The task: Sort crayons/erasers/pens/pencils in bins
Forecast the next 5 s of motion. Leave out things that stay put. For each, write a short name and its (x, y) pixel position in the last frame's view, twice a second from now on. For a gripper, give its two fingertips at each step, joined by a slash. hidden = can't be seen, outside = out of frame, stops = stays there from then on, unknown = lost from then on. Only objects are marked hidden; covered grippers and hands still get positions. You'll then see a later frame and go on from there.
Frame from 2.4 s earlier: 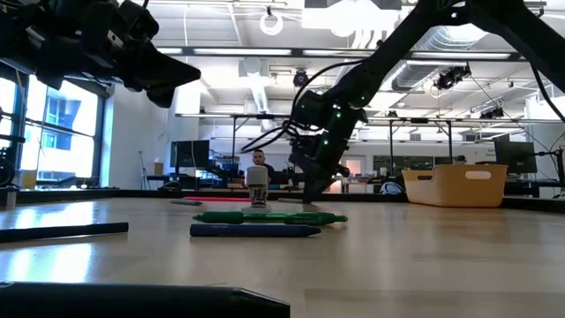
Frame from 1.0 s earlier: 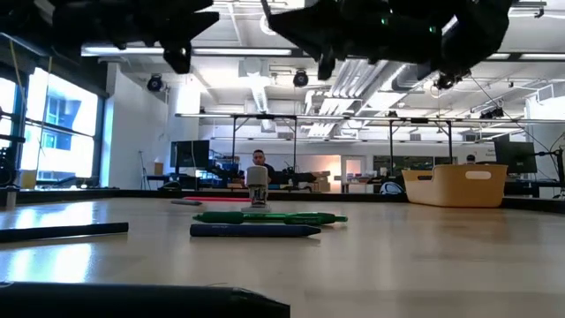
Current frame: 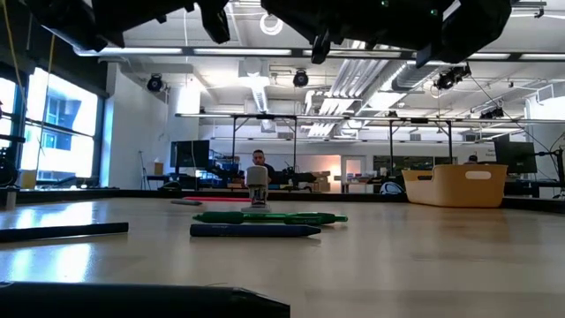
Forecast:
robot's left gripper: outside outside outside outside outside (171, 9)/(171, 8) (93, 18)/(93, 18) outside outside outside outside
robot's right gripper: outside outside outside/(262, 9) (263, 55)/(266, 71) (272, 90)/(273, 93) (276, 100)/(276, 100) (278, 105)/(278, 105) (282, 114)/(282, 114) (285, 121)/(285, 121) stops

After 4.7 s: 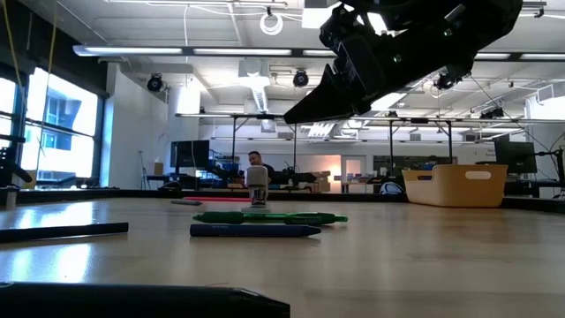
dark blue crayon: (255, 231) (255, 231) (255, 231) (255, 231) (255, 231) (255, 231) (255, 231) (255, 231) (253, 230) (245, 206) (237, 183)
robot's left gripper: outside outside (88, 0)/(88, 0) (199, 50)/(199, 50) (188, 66)/(188, 66) (190, 79)/(190, 79) (191, 86)/(191, 86) (191, 89)/(191, 89) (191, 88)/(191, 88) (192, 78)/(192, 78) (191, 76)/(191, 76)
robot's right gripper: (285, 121)/(285, 121) (285, 121)/(285, 121) (285, 121)/(285, 121) (285, 120)/(285, 120) (287, 116)/(287, 116) (296, 125)/(298, 128) (280, 148)/(286, 157) (304, 229)/(309, 224) (302, 250)/(304, 247) (291, 196)/(292, 197) (244, 193)/(244, 193)

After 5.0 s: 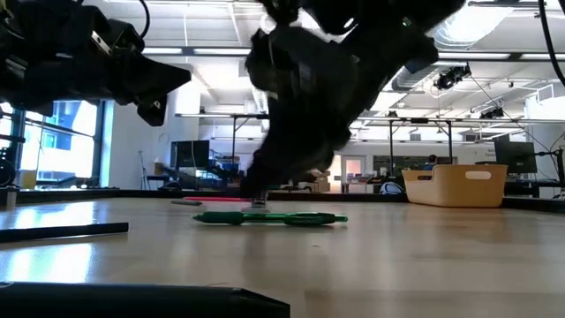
dark blue crayon: (237, 183) (220, 92) (203, 1) (194, 5) (201, 117) (159, 212) (160, 211) (151, 202) (127, 182) (103, 163) (88, 151)
robot's left gripper: (191, 76)/(191, 76) (191, 36)/(188, 32) (194, 31)/(179, 13) outside (197, 7)/outside (176, 103)/(166, 93) (148, 174)/(140, 171) (160, 214)/(158, 216) (147, 224)/(146, 224) (132, 191)/(131, 190) outside
robot's right gripper: (244, 193)/(244, 193) (219, 70)/(219, 70) (221, 7)/(221, 7) (222, 10)/(222, 10) (224, 3)/(224, 3) (219, 38)/(219, 38) (248, 99)/(248, 99) (249, 99)/(249, 99) (249, 98)/(249, 98) (264, 85)/(264, 85) (269, 94)/(269, 94)

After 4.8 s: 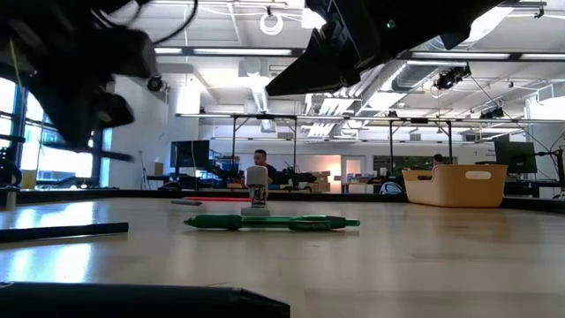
black pencil: (34, 233) (34, 233) (34, 233) (34, 233) (34, 233) (34, 233) (34, 233) (34, 232) (23, 235) (30, 235) (59, 227)
robot's left gripper: (83, 154)/(82, 153) outside outside outside outside (41, 128)/(41, 128) (24, 162)/(16, 159) outside outside outside (62, 236)/(62, 236)
robot's right gripper: (268, 91)/(268, 91) (271, 98)/(271, 98) (271, 97)/(271, 97) (271, 98)/(271, 98) (271, 97)/(271, 97) (271, 98)/(271, 98) (274, 102)/(274, 102) (275, 98)/(275, 98) (274, 96)/(274, 96) (296, 96)/(296, 96) (324, 104)/(324, 104)

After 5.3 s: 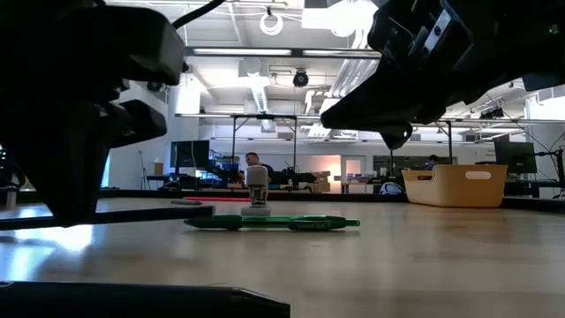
black pencil: (85, 218) (122, 208) (136, 210) (150, 211) (154, 212) (158, 213) (197, 179) (287, 94) (418, 116) (437, 159) (444, 170)
robot's left gripper: (97, 231)/(97, 231) (129, 220)/(129, 220) (142, 217)/(142, 217) (154, 213)/(154, 213) (161, 211)/(161, 211) (164, 188)/(162, 187) (199, 36)/(199, 36) (199, 3)/(199, 3) (199, 30)/(199, 30) stops
robot's right gripper: (323, 124)/(323, 124) (284, 151)/(285, 166) (250, 189)/(256, 194) (259, 238)/(264, 235) (259, 239)/(261, 238) (260, 239)/(260, 238) (259, 193)/(259, 193) (341, 94)/(341, 95) (446, 106)/(446, 106) (463, 146)/(464, 146) (465, 161)/(466, 160)

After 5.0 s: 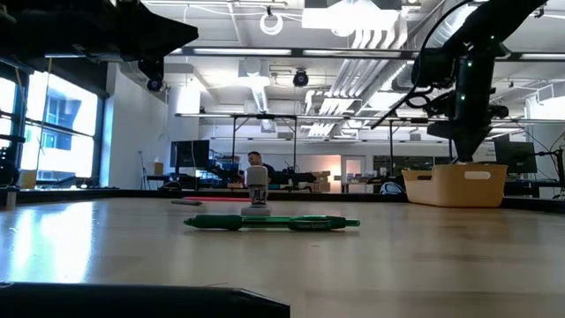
robot's left gripper: (199, 32)/(199, 32) (199, 33)/(199, 33) (199, 35)/(199, 35) (200, 39)/(200, 39) (200, 44)/(200, 44) stops
robot's right gripper: (465, 161)/(466, 160) (472, 164)/(481, 160) (421, 127)/(422, 127) (397, 138)/(397, 138) (541, 153)/(541, 153) outside outside outside outside outside outside

